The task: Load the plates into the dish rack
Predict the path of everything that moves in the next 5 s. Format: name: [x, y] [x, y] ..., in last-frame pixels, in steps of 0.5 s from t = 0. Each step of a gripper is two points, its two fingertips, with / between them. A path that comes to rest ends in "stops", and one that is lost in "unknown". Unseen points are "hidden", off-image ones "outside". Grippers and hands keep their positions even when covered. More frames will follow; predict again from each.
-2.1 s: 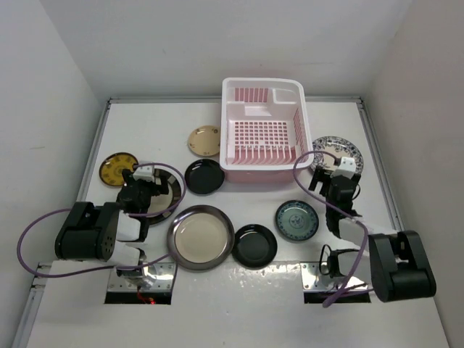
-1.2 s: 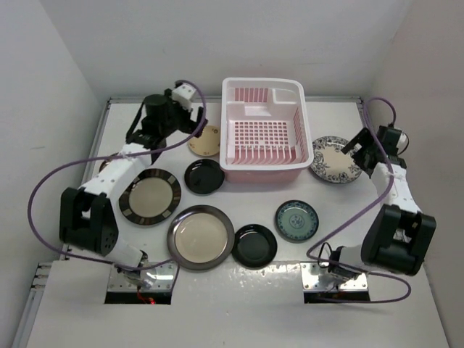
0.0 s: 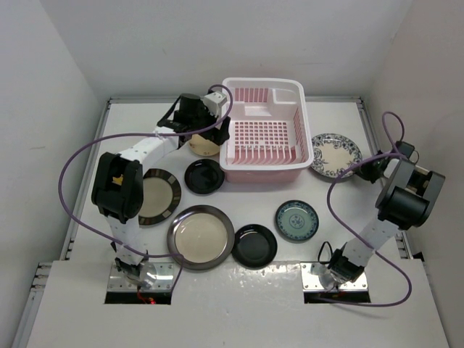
blue floral rimmed plate: [336, 156] [333, 151] [333, 152] [339, 148] [342, 127] [318, 114] [298, 131] [296, 135] stops
robot's left gripper: [212, 125]/[229, 136] [211, 117]/[228, 130] [207, 110]/[223, 124] [203, 106]/[220, 120] [196, 102]/[213, 116] [190, 97]/[207, 111] [185, 102]/[203, 115] [184, 102]/[202, 115] [184, 105]/[202, 118] [185, 106]/[202, 118] [163, 121]/[172, 129]
robot's right gripper: [353, 170]/[353, 171] [357, 159]/[358, 160] [361, 147]/[361, 147] [358, 146]/[359, 146] [369, 105]/[370, 105] [335, 76]/[336, 75] [310, 109]/[311, 109] [304, 116]/[305, 116] [302, 124]/[304, 123] [290, 130]/[312, 125] [273, 114]/[302, 105]

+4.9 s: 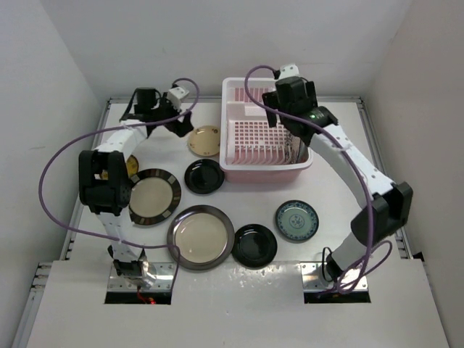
cream plate with dark striped rim: [150, 196] [150, 196] [150, 196] [151, 197] [150, 194] [153, 194] [156, 192] [160, 170] [195, 122] [260, 94] [288, 133]
robot's left gripper: [179, 116]/[192, 127] [133, 160]/[146, 166] [117, 198]/[134, 199] [130, 198]/[131, 198] [124, 176]/[124, 176] [136, 171]/[136, 171] [144, 167]/[144, 167] [138, 145]/[142, 150] [81, 77]/[103, 83] [153, 103]/[167, 110] [165, 106]/[177, 112]
robot's right gripper: [277, 114]/[306, 107] [259, 152]/[282, 139] [243, 158]/[263, 142] [233, 165]/[252, 147] [210, 164]/[223, 147] [179, 163]/[189, 154] [171, 179]/[176, 173] [171, 169]/[172, 168] [205, 109]/[206, 109] [280, 83]/[282, 83] [289, 116]/[289, 116]

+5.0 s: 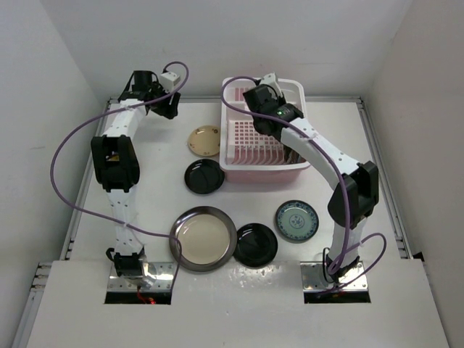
cream plate with grey rim: [203, 239] [203, 239] [203, 239] [203, 239] [203, 239] [203, 239] [203, 238] [199, 225] [196, 208] [209, 179] [249, 154]
robot's left gripper: [165, 107]/[177, 113] [167, 110]/[178, 117] [170, 112]/[181, 118] [180, 125]/[186, 137] [193, 189]/[187, 205] [190, 208]/[190, 222] [194, 215]/[195, 215] [194, 198]/[194, 199] [194, 185]/[194, 187] [181, 87]/[199, 109] [142, 95]/[165, 101]
robot's right gripper: [289, 116]/[290, 115] [290, 125]/[291, 124] [290, 128]/[299, 125] [277, 121]/[302, 115] [271, 128]/[300, 119] [264, 168]/[292, 158] [261, 188]/[286, 175] [220, 215]/[231, 200] [214, 200]/[215, 199] [225, 128]/[226, 128] [276, 105]/[278, 105]

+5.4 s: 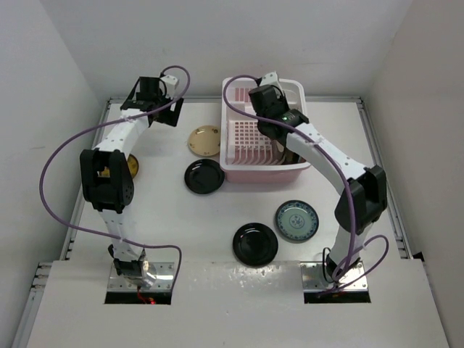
small black plate: [204, 176] [204, 176] [204, 176] [204, 176] [204, 176] [204, 176] [200, 178] [196, 179] [197, 170] [200, 159] hidden
robot's left gripper: [155, 112]/[175, 120] [159, 111]/[179, 120] [161, 114]/[180, 123] [171, 122]/[189, 131] [179, 134]/[193, 142] [182, 156]/[192, 164] [189, 169]/[195, 174] [188, 175]/[188, 175] [190, 158]/[190, 158] [178, 118]/[185, 126] [159, 127]/[170, 130]
robot's right gripper: [286, 113]/[287, 112] [283, 106]/[284, 105] [282, 123]/[283, 123] [279, 131]/[294, 127] [270, 119]/[297, 113] [270, 125]/[298, 119] [288, 138]/[318, 136] [252, 169]/[275, 158] [205, 167]/[215, 158] [218, 133]/[219, 133] [257, 109]/[259, 108]

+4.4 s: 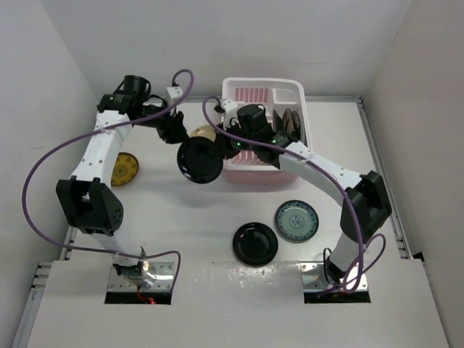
small black plate: [200, 159] hidden hidden [269, 146] stops
teal patterned plate: [297, 220] [297, 220] [297, 220] [297, 220] [297, 220] [297, 220] [297, 220] [291, 211] [291, 200] [278, 157] hidden
robot's left gripper: [186, 132]/[190, 140] [157, 117]/[168, 121] [159, 133]/[170, 135] [159, 130]/[169, 132] [160, 130]/[170, 132] [168, 134]/[178, 136] [165, 150]/[176, 154] [164, 161]/[176, 166] [165, 163]/[177, 167] [164, 148]/[176, 152] [164, 130]/[175, 133]
robot's right gripper: [211, 150]/[211, 149] [251, 96]/[252, 96] [268, 128]/[269, 128] [273, 137]/[274, 137] [266, 140]/[276, 137] [236, 132]/[258, 122] [300, 190]/[321, 200] [306, 213]/[314, 219] [308, 214]/[309, 214] [304, 161]/[304, 161] [271, 100]/[271, 100]

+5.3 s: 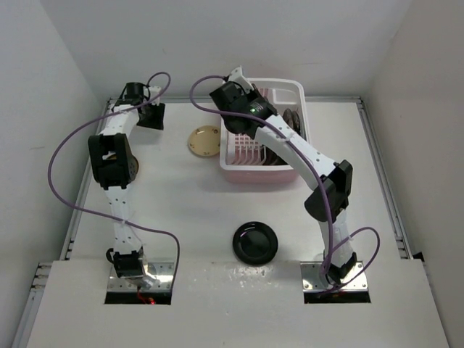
small black plate: [255, 244] [255, 244] [255, 244] [255, 244] [255, 244] [251, 244] [245, 242] [229, 184] [255, 131] hidden [257, 144]
robot's left gripper: [153, 126]/[164, 128] [154, 133]/[165, 135] [153, 133]/[164, 135] [154, 133]/[164, 135] [153, 136]/[164, 138] [148, 166]/[160, 170] [146, 175]/[158, 180] [146, 166]/[159, 170] [140, 146]/[152, 148] [162, 138]/[172, 140] [161, 138]/[171, 140]
robot's right gripper: [271, 106]/[272, 106] [266, 124]/[266, 124] [268, 137]/[269, 137] [255, 139]/[266, 134] [238, 156]/[261, 143] [264, 238]/[284, 232] [262, 236]/[262, 236] [234, 153]/[235, 152] [268, 123]/[268, 123] [266, 122]/[266, 121] [263, 130]/[264, 130]

